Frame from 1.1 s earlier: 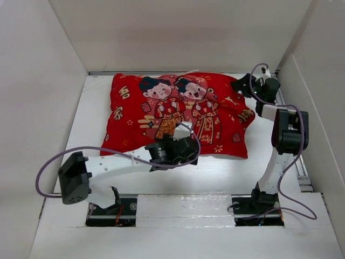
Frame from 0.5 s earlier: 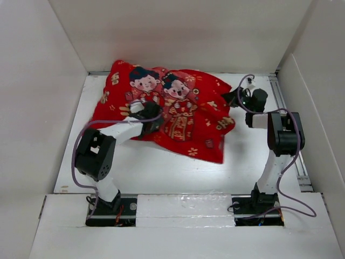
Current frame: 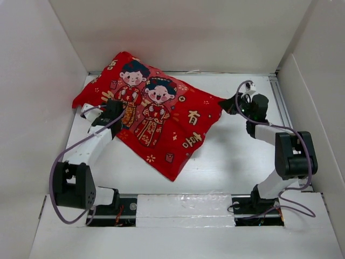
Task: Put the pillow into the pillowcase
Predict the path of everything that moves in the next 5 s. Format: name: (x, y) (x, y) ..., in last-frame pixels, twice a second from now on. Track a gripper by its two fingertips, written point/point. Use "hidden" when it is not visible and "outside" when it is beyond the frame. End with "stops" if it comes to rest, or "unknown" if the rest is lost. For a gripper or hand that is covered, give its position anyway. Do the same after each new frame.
pillow in red printed pillowcase: (150, 112) (158, 115) (159, 116) (160, 116) (162, 117) (161, 112) (160, 105) (146, 102) stops
robot's left gripper: (105, 133)/(114, 116) (122, 126)/(136, 111) (139, 115)/(157, 104) (126, 96)/(143, 84) (110, 97)/(122, 85) (107, 119)/(117, 103) (96, 123)/(105, 105) (86, 115)/(97, 95) (100, 118)/(119, 106) (88, 148)/(107, 141) (81, 153)/(100, 143)
robot's right gripper: (219, 102)/(219, 102) (230, 107)/(243, 113) (198, 119)/(211, 119) (207, 128)/(221, 133) (198, 133)/(213, 136) (206, 105)/(222, 109) (201, 103)/(217, 105) (183, 98)/(199, 97) (230, 105)/(249, 104) (279, 149)/(297, 140) (288, 156)/(307, 150)

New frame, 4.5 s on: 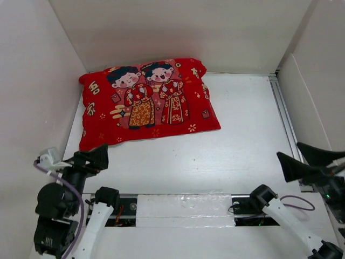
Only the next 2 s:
robot's left gripper: (88, 148)/(107, 141) (81, 153)/(100, 144) (55, 178)/(68, 169) (54, 182)/(68, 171) (64, 176)/(79, 165)
robot's right gripper: (279, 149)/(297, 140) (288, 156)/(307, 150) (297, 159)/(316, 153) (302, 167)/(319, 161) (296, 166)/(313, 160)

